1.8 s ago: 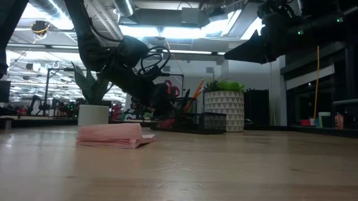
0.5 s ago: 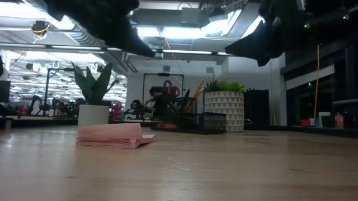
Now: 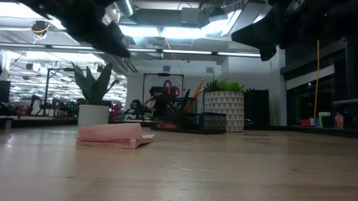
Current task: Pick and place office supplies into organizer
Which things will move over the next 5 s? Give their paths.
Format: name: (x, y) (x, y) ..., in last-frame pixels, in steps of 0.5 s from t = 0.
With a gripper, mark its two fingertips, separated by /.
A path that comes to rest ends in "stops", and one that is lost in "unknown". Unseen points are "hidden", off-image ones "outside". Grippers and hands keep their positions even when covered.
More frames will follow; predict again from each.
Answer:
pink sticky note pad: (114, 136) (114, 136) (114, 136) (115, 136) (117, 136) (121, 136) (124, 135) (129, 128) (142, 104) (156, 88) (168, 86)
robot's left gripper: (130, 56)/(125, 52) (117, 77)/(105, 73) (107, 107)/(92, 109) (105, 134)/(91, 142) (107, 132)/(94, 140) (107, 137)/(98, 142) (103, 139)/(103, 140) (108, 133)/(108, 133) (123, 94)/(123, 94) (143, 85)/(143, 85) (158, 82)/(158, 82)
robot's right gripper: (232, 37)/(232, 37) (235, 36)/(235, 37) (235, 39)/(235, 40) (235, 40)/(235, 40) (235, 41)/(235, 42) (235, 41)/(235, 42) (235, 41)/(235, 41) (235, 41)/(235, 42) (236, 42)/(235, 42) (226, 35)/(225, 36) (210, 41)/(209, 46)

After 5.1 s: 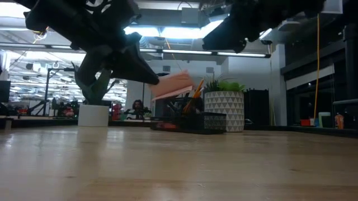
pink sticky note pad: (171, 85) (172, 83) (172, 82) (172, 81) (173, 81) (173, 80) (172, 82) (172, 83) (172, 83) (172, 80) (173, 76)
robot's left gripper: (159, 82)/(159, 82) (160, 79)/(160, 80) (160, 79)/(160, 79) (158, 77)/(158, 77) (159, 77)/(159, 78) (160, 75)/(160, 75) (160, 75)/(160, 75) (161, 73)/(161, 74) (164, 68)/(164, 68) (161, 63)/(160, 63) (148, 52)/(147, 55)
robot's right gripper: (205, 42)/(204, 48) (184, 55)/(184, 61) (183, 59)/(182, 64) (185, 65)/(185, 69) (184, 66)/(184, 71) (182, 71)/(181, 75) (182, 74)/(182, 76) (183, 76)/(183, 77) (183, 77)/(183, 77) (181, 75)/(181, 75) (180, 75)/(180, 75)

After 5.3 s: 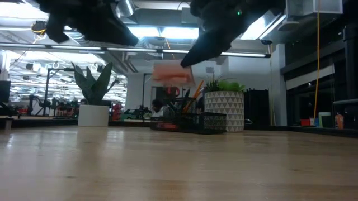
pink sticky note pad: (173, 74) (182, 83) (190, 92) (199, 101) (200, 108) (197, 115) (196, 120) (197, 126) stops
robot's left gripper: (139, 43)/(138, 45) (122, 41)/(122, 41) (114, 41)/(114, 41) (116, 44)/(116, 44) (116, 44)/(116, 44) (116, 44)/(116, 44) (116, 44)/(116, 44) (117, 45)/(117, 45) (117, 35)/(117, 35) (101, 26)/(101, 26) (100, 39)/(100, 39)
robot's right gripper: (182, 67)/(182, 67) (191, 67)/(191, 67) (200, 80)/(200, 80) (204, 94)/(204, 94) (205, 102)/(205, 102) (202, 109)/(203, 109) (201, 109)/(203, 108) (197, 100)/(199, 100) (199, 62)/(199, 62) (202, 55)/(202, 55) (225, 30)/(225, 30)

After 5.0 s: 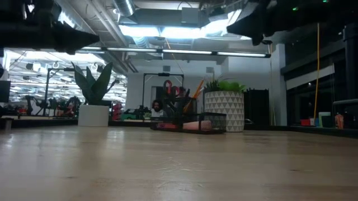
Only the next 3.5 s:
robot's left gripper: (100, 39)/(100, 39) (100, 51)/(100, 51) (99, 52)/(99, 51) (101, 59)/(101, 59) stops
robot's right gripper: (225, 30)/(225, 30) (247, 27)/(247, 27) (269, 31)/(269, 31) (274, 42)/(274, 42) (278, 40)/(276, 41) (278, 41)/(276, 42) (300, 37)/(297, 39) (300, 42)/(298, 44)

